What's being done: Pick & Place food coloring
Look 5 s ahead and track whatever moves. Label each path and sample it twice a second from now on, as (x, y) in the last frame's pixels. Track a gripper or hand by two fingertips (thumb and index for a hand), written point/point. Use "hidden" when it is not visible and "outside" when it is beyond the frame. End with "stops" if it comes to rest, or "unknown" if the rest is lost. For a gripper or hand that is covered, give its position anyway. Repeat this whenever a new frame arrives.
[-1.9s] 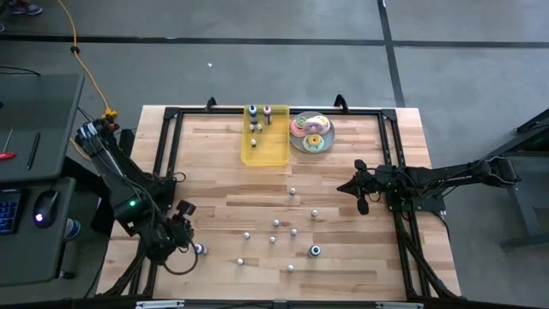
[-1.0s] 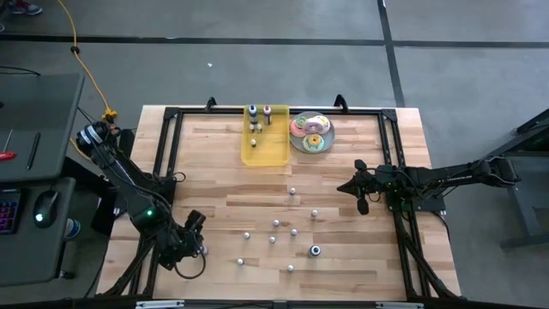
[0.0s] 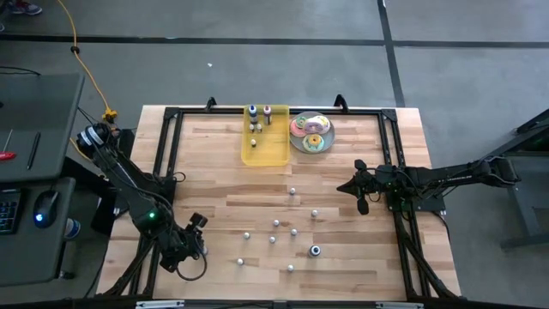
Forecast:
purple food coloring bottle: (201, 250) (201, 250) (220, 239) (242, 217) (257, 178) (267, 148) (276, 130) (278, 123) (280, 116) stops
left gripper: (196, 256)/(203, 245) (196, 255)/(203, 245) (216, 244)/(222, 235) (239, 220)/(244, 212) (254, 180)/(260, 173) (264, 149)/(271, 144) (272, 130)/(281, 127) (274, 124)/(284, 121) (275, 118)/(286, 116) stops
human hand: outside outside outside outside outside outside outside outside (258, 305)/(293, 306) (255, 295)/(292, 294) (254, 291)/(291, 290)

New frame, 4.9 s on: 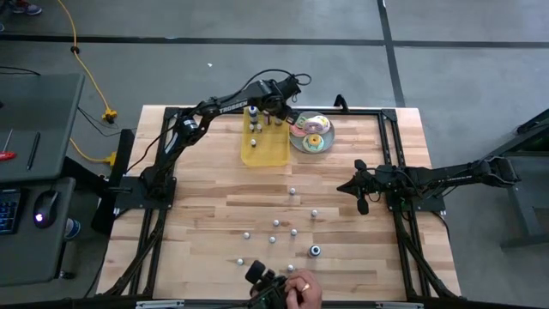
left gripper: (274, 118)/(284, 117) (273, 118)/(285, 117) (272, 115)/(287, 112) (267, 115)/(284, 110) (262, 137)/(280, 127) (262, 157)/(276, 143) (270, 180)/(278, 166) (279, 184)/(287, 172) (287, 191)/(295, 179) (292, 195)/(298, 184) (292, 195)/(298, 185)

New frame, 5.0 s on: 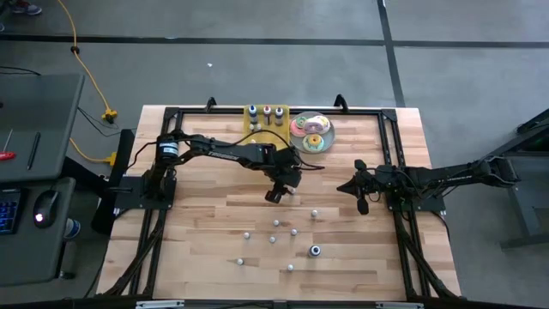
small white-capped bottle: (293, 191) (293, 191) (293, 191) (293, 191) (293, 191) (292, 191) (291, 188) (288, 177) hidden hidden hidden
left gripper: (292, 195)/(298, 185) (292, 195)/(298, 185) (292, 195)/(298, 185) (292, 195)/(298, 186) (292, 195)/(298, 187) (293, 194)/(297, 188) (292, 192)/(295, 186) (287, 181)/(292, 175) (270, 154)/(275, 150) (260, 138)/(266, 135) (257, 137)/(263, 133)

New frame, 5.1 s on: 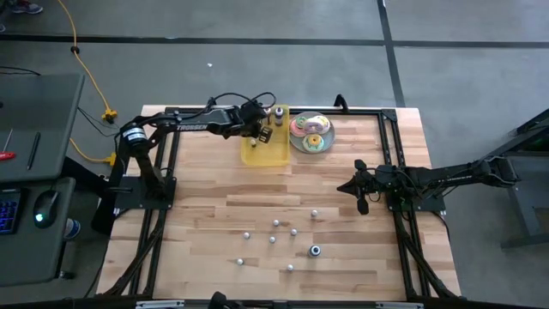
left gripper: (256, 136)/(262, 133) (256, 137)/(262, 134) (255, 137)/(262, 134) (255, 138)/(265, 131) (258, 139)/(271, 129) (269, 151)/(277, 141) (280, 163)/(284, 153) (290, 177)/(293, 167) (299, 193)/(303, 182) (302, 203)/(309, 191) (306, 213)/(316, 199)

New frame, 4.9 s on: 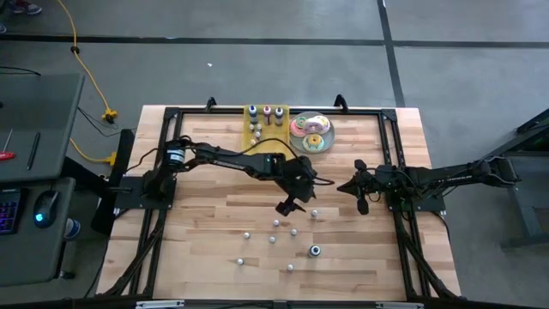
small white-capped bottle: (314, 214) (314, 214) (314, 214) (314, 214) (314, 214) (314, 214) (314, 214) (314, 214) (315, 212) (315, 197) (307, 179)
left gripper: (305, 212)/(316, 198) (310, 216)/(319, 203) (311, 219)/(320, 206) (312, 220)/(322, 207) (314, 219)/(322, 207) (314, 218)/(320, 209) (315, 219)/(322, 209) (316, 219)/(322, 209) (317, 217)/(321, 210) (316, 201)/(319, 196) (299, 171)/(303, 166)

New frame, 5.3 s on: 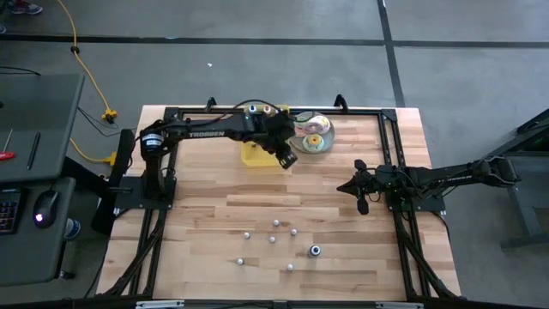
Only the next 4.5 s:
left gripper: (286, 154)/(291, 149) (273, 142)/(278, 137) (270, 139)/(276, 135) (268, 136)/(273, 132) (265, 133)/(271, 130) (265, 133)/(271, 130) (265, 133)/(272, 129) (264, 134)/(273, 128) (264, 129)/(276, 121) (254, 131)/(264, 121)

